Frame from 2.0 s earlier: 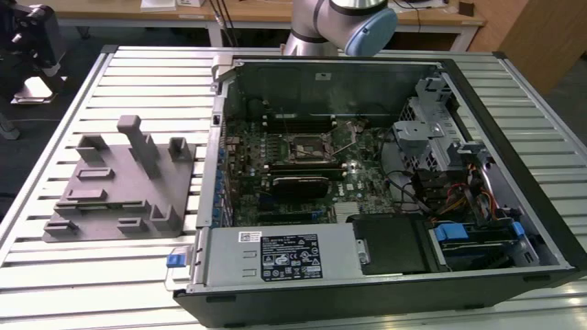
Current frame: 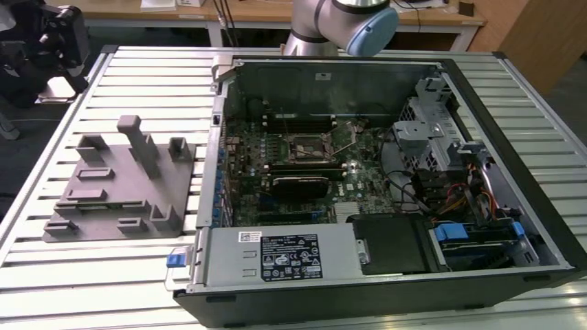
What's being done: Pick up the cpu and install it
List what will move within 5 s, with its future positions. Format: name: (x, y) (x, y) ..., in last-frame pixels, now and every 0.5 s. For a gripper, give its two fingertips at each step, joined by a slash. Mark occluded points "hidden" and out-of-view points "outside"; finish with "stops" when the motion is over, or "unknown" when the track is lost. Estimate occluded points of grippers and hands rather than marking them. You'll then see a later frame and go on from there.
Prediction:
square silver CPU: (60, 90) (64, 90) (67, 90) (71, 90) (74, 90) (79, 90) (83, 90) (87, 90) stops
gripper: (87, 98)/(54, 98) (91, 98)/(58, 98) (95, 98)/(62, 98) (99, 98)/(66, 98) (103, 98)/(70, 98) (107, 98)/(74, 98) (111, 98)/(78, 98) (115, 98)/(82, 98) stops

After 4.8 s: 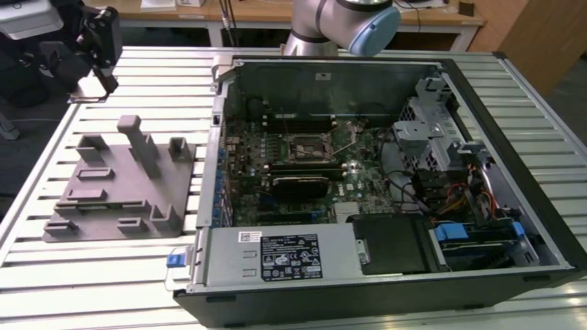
square silver CPU: (89, 90) (91, 90) (93, 89) (95, 89) (97, 89) (98, 89) (99, 89) stops
gripper: (117, 98)/(84, 98) (118, 98)/(86, 98) (120, 98)/(87, 98) (121, 98)/(88, 98) (124, 98)/(92, 98) (125, 98)/(92, 98) (126, 98)/(93, 98) stops

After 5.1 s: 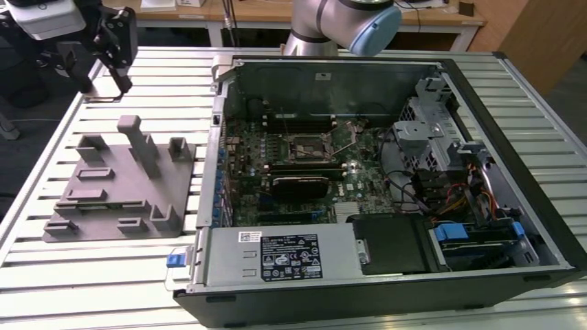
square silver CPU: (104, 89) (105, 89) (106, 89) (107, 89) (109, 89) (111, 89) (113, 89) (116, 89) (118, 89) stops
gripper: (130, 98)/(98, 98) (132, 98)/(99, 98) (132, 98)/(100, 98) (134, 98)/(101, 98) (135, 98)/(102, 98) (137, 98)/(104, 98) (140, 98)/(108, 98) (142, 98)/(110, 98) (144, 98)/(112, 98) stops

